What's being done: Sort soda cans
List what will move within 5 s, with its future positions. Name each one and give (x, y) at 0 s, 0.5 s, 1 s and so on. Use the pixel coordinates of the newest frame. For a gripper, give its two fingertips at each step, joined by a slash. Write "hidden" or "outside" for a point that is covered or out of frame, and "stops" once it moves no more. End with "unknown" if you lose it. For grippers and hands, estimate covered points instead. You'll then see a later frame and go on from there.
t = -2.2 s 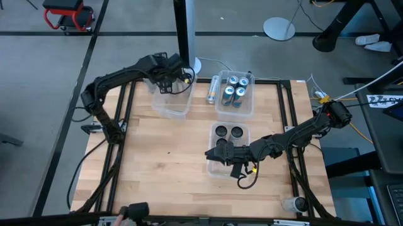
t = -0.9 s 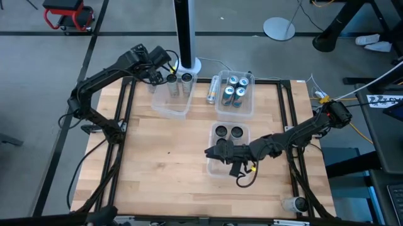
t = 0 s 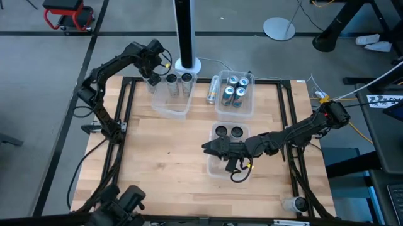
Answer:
silver can with dark top: (150, 83) (150, 83) (150, 77) (155, 95) (162, 120) (169, 144) hidden hidden hidden hidden hidden
robot's left gripper: (143, 69)/(152, 80) (145, 72)/(153, 81) (145, 68)/(151, 76) (142, 58)/(149, 67) (156, 80)/(160, 91) (163, 127)/(161, 139) (164, 146)/(162, 158) (170, 149)/(168, 161) (168, 148)/(165, 162) (164, 144)/(162, 158) (149, 131)/(149, 146)
robot's right gripper: (204, 151)/(202, 146) (204, 151)/(202, 146) (204, 151)/(202, 146) (203, 151)/(202, 146) (203, 150)/(200, 143) (208, 165)/(204, 157) (207, 166)/(203, 158) (210, 165)/(204, 157) (210, 165)/(204, 157) (210, 165)/(204, 157) (204, 168)/(200, 157)

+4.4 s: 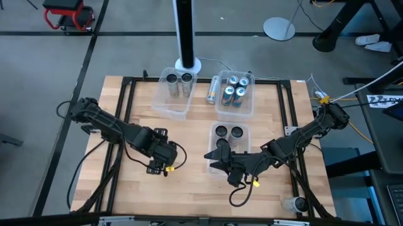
silver can with dark top: hidden hidden hidden (165, 157) (165, 157) (165, 157) (165, 157) hidden hidden hidden (233, 161)
robot's left gripper: (166, 146)/(164, 160) (152, 131)/(152, 147) (143, 127)/(142, 143) (142, 125)/(140, 141) stops
robot's right gripper: (210, 165)/(204, 157) (208, 168)/(203, 159) (184, 160)/(177, 146) (164, 160)/(157, 145) (163, 164)/(157, 148) (162, 166)/(157, 150) (162, 165)/(158, 154) (177, 156)/(173, 144) (212, 159)/(210, 145) (229, 165)/(229, 152) (229, 164)/(229, 152)

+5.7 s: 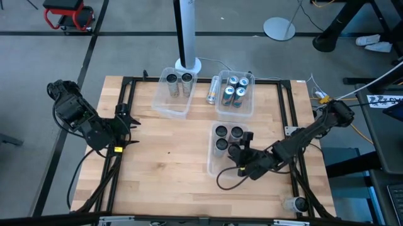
silver can with dark top: (295, 205) (295, 205) (295, 205) (295, 205) hidden hidden hidden hidden hidden hidden (241, 198)
robot's right gripper: (229, 155)/(230, 144) (229, 156)/(230, 143) (228, 157)/(228, 141) (229, 171)/(225, 153) (239, 205)/(234, 187) (279, 210)/(278, 190) (296, 222)/(294, 201) (298, 215)/(295, 196) (302, 213)/(298, 195) (301, 211)/(298, 198) (267, 204)/(264, 191)

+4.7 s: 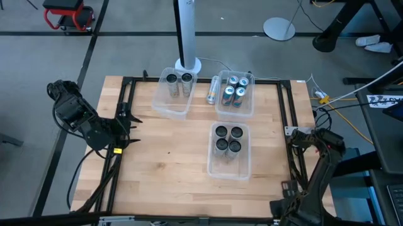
silver can with dark top: hidden (241, 198) (213, 196) (195, 185) (184, 157) (184, 136) (186, 134) (185, 136) (185, 138) (183, 139) (179, 139)
robot's left gripper: (143, 122)/(141, 139) (143, 122)/(141, 139) (144, 123)/(142, 140) (145, 128)/(143, 145) (151, 138)/(148, 154) (157, 142)/(157, 157) (171, 129)/(176, 141) (173, 131)/(177, 142) (174, 133)/(178, 144) (176, 134)/(179, 146) (181, 129)/(184, 143)
robot's right gripper: (294, 212)/(291, 199) (254, 201)/(250, 189) (229, 198)/(224, 186) (211, 196)/(207, 185) (197, 154)/(191, 149) (198, 128)/(190, 124) (199, 133)/(191, 129) (197, 135)/(188, 132) (196, 135)/(187, 132) stops

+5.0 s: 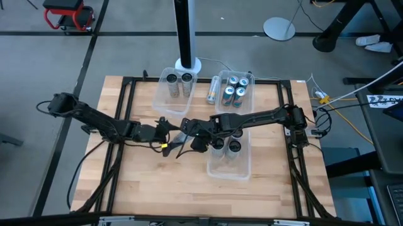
robot's left gripper: (181, 129)/(184, 143) (184, 133)/(185, 145) (184, 134)/(185, 144) (179, 129)/(180, 139) (183, 133)/(184, 142) (185, 136)/(186, 145) stops
robot's right gripper: (193, 136)/(184, 132) (191, 137)/(183, 132) (192, 137)/(181, 131) (195, 132)/(184, 124) (193, 133)/(182, 125) (192, 137)/(182, 130) (195, 139)/(187, 134) (197, 141)/(196, 141) (194, 140)/(194, 140) (192, 138)/(191, 138) (189, 138)/(189, 138)

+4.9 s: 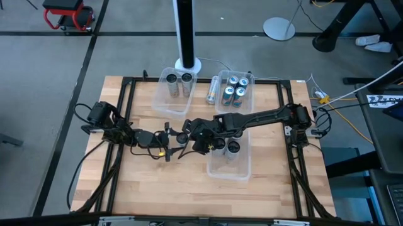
silver can with dark top: (232, 151) (232, 151) (232, 151) (233, 151) (236, 151) (245, 150) (253, 148) stops
clear bin of silver cans: (229, 151) (229, 151) (229, 151) (229, 151) (233, 151) (245, 150) (252, 149) stops
silver can with dark top: (235, 136) (235, 136) (235, 136) (235, 136) (235, 136) hidden hidden (249, 133) stops
silver can with dark top: (219, 148) (219, 148) (220, 148) (220, 148) (220, 148) hidden (240, 149) stops
clear bin of blue cans: (235, 95) (235, 95) (235, 95) (235, 95) (235, 95) (235, 95) (235, 95) (236, 95) (241, 95) (250, 93) (256, 92)
blue can with silver top: (228, 96) (228, 96) (228, 96) (228, 96) (228, 96) (228, 96) (228, 96) (229, 96) (233, 96) (242, 94) (248, 93)
blue can with silver top: (239, 97) (239, 97) (239, 97) (239, 97) (239, 97) (239, 97) (239, 97) (239, 97) (243, 97) (251, 94) (257, 93)
robot's left gripper: (186, 136)/(186, 148) (186, 135)/(186, 148) (180, 134)/(181, 147) (178, 134)/(178, 147) stops
robot's right gripper: (189, 139)/(189, 139) (190, 138)/(190, 138) (190, 136)/(190, 136) (198, 133)/(197, 133) (206, 144)/(205, 144) (219, 150)/(218, 150) (215, 142)/(215, 142) (207, 102)/(207, 102) (215, 94)/(215, 93) (232, 92)/(232, 92) (239, 89)/(238, 89)

